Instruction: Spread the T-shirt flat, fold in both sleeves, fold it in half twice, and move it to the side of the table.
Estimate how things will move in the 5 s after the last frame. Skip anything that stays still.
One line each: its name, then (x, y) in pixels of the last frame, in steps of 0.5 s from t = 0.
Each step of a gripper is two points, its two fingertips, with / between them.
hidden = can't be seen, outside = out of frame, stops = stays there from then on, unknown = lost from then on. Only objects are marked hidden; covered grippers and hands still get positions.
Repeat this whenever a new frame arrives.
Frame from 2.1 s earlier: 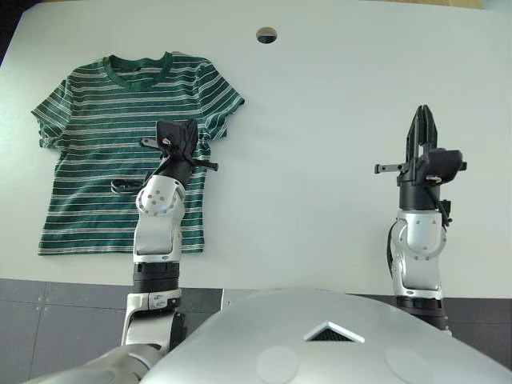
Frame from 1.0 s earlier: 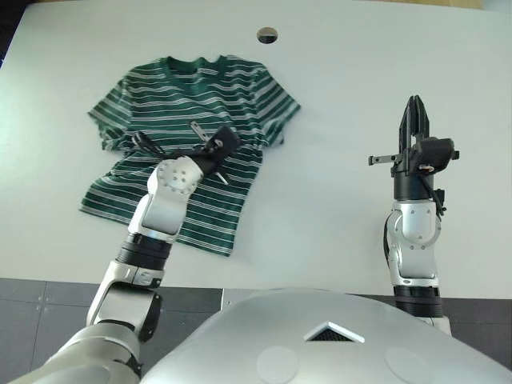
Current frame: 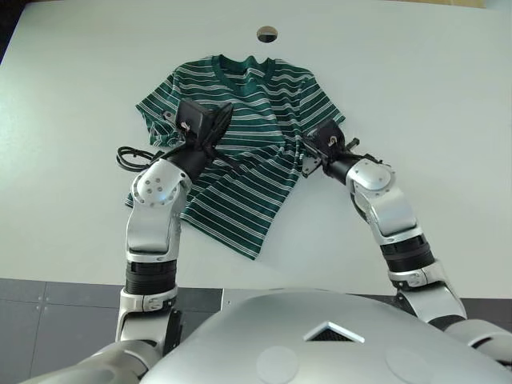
green striped T-shirt: (232, 149) (291, 144) (294, 148) (297, 152) (301, 162) (303, 170) (304, 170) (305, 170) stops
left gripper: (230, 102)/(233, 104) (231, 87)/(235, 89) (224, 91)/(228, 92) (217, 95)/(221, 96) (202, 105)/(206, 107) (196, 115)/(200, 117) (209, 115)/(213, 119) (221, 110)/(224, 114) (256, 108)/(260, 112) (279, 104)/(288, 110) (266, 74)/(282, 81)
right gripper: (302, 138)/(305, 135) (374, 133)/(376, 130) (360, 177)/(361, 174) (346, 221)/(346, 218) (340, 226)/(340, 222) (355, 169)/(357, 165) (399, 79)/(403, 75) (452, 65)/(459, 62) (438, 91)/(444, 89) (404, 120)/(412, 116) (400, 122)/(404, 118)

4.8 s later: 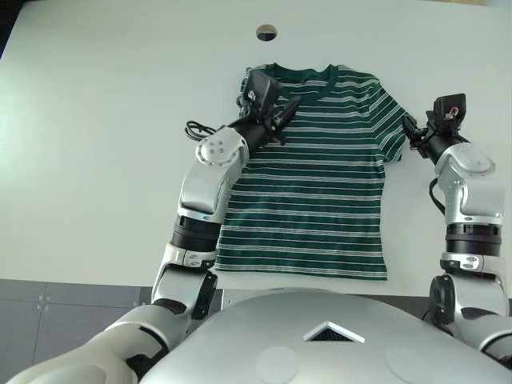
green striped T-shirt: (309, 172) (309, 172) (306, 173) (304, 174) (302, 176) (302, 177) (302, 178) (302, 178) (301, 187) (301, 199) (303, 179)
left gripper: (282, 90)/(300, 97) (242, 50)/(256, 58) (239, 57)/(249, 63) (236, 64)/(242, 68) (228, 92)/(232, 96) (207, 201)/(206, 209) (213, 216)/(210, 236) (236, 216)/(233, 240) (236, 235)/(234, 252) (230, 260)/(228, 267) (231, 202)/(230, 207)
right gripper: (402, 120)/(406, 116) (398, 125)/(401, 121) (370, 123)/(373, 119) (343, 122)/(346, 116) (333, 138)/(335, 129) (394, 225)/(391, 203) (399, 244)/(392, 212) (371, 257)/(360, 227) (362, 269)/(354, 248) (358, 280)/(356, 270) (365, 224)/(365, 216)

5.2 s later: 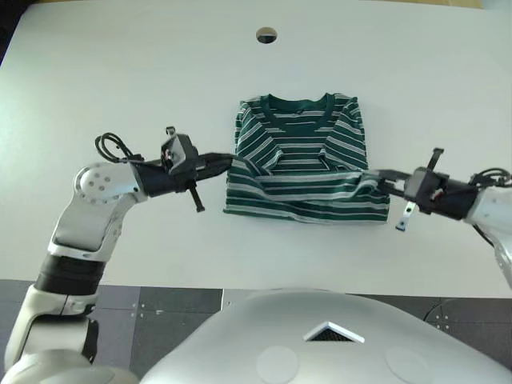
green striped T-shirt: (304, 162) (302, 146) (302, 146) (302, 147) (302, 148) (310, 173) (310, 184) (312, 187) stops
left gripper: (234, 157)/(233, 162) (224, 113)/(225, 118) (197, 81)/(206, 84) (230, 116)/(237, 120) (278, 169)/(279, 173) (266, 171)/(266, 175) (268, 167)/(269, 171) (269, 165)/(270, 169) (269, 164)/(270, 167) (271, 157)/(272, 160) (276, 156)/(276, 160)
right gripper: (371, 184)/(370, 174) (366, 118)/(367, 110) (362, 84)/(373, 70) (356, 107)/(363, 96) (349, 144)/(351, 139) (352, 210)/(352, 206) (321, 195)/(321, 190) (336, 183)/(336, 178) (363, 171)/(363, 166) (372, 165)/(372, 160) (361, 188)/(361, 183)

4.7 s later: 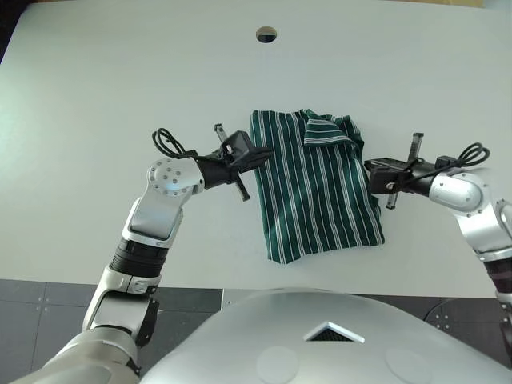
green striped T-shirt: (315, 186) (313, 192) (313, 192) (313, 192) (313, 193) (312, 193) (310, 184) (309, 165) (310, 158) (310, 155) (314, 155)
left gripper: (272, 150)/(273, 154) (278, 160)/(278, 163) (241, 188)/(241, 202) (258, 204)/(255, 222) (272, 220)/(267, 239) (274, 231)/(271, 240) (268, 217)/(267, 221) (264, 162)/(265, 170) (263, 115)/(268, 124) (242, 76)/(250, 82) (233, 40)/(238, 43)
right gripper: (365, 166)/(365, 162) (359, 202)/(359, 198) (382, 196)/(382, 183) (366, 225)/(358, 210) (351, 247)/(338, 233) (344, 245)/(338, 237) (347, 225)/(345, 215) (351, 186)/(354, 169) (356, 138)/(373, 124) (349, 104)/(364, 92) (307, 129)/(311, 125)

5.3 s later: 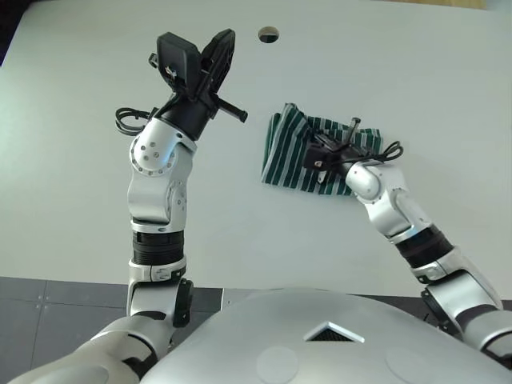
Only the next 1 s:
green striped T-shirt: (318, 154) (446, 173) (443, 170)
left gripper: (230, 29)/(234, 32) (247, 48)/(252, 51) (222, 89)/(227, 91)
right gripper: (310, 138)/(314, 134) (448, 163)/(450, 159) (458, 88)/(464, 85)

